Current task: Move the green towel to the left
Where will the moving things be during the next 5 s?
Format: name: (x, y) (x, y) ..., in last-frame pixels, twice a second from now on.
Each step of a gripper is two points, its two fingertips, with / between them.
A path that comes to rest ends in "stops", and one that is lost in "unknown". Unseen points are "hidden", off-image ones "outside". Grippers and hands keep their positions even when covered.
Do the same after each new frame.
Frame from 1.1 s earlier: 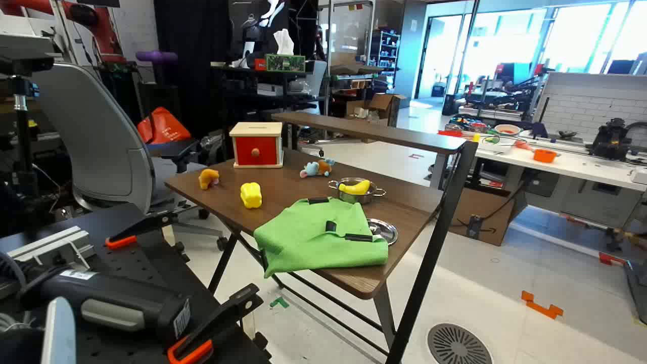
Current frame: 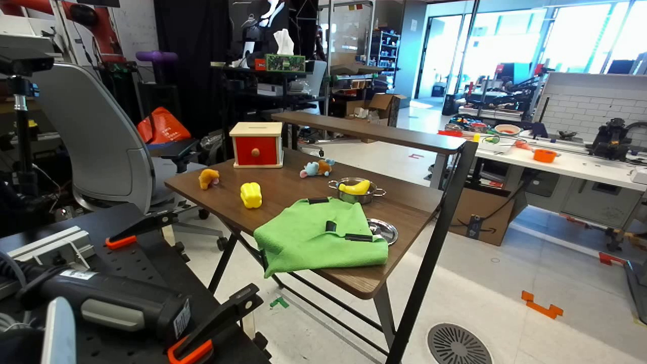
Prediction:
green towel: (317, 238) (317, 238) (317, 238) (317, 238) (317, 238) (317, 238) (317, 238) (316, 237) (311, 234) (300, 221) (301, 217)
gripper: outside outside outside (351, 42)/(319, 53) (355, 135)/(333, 125) (347, 184)/(329, 170) (338, 217)/(321, 201) (330, 239)/(313, 221) (327, 236)/(309, 220) (318, 222)/(300, 209) (324, 210)/(304, 199)

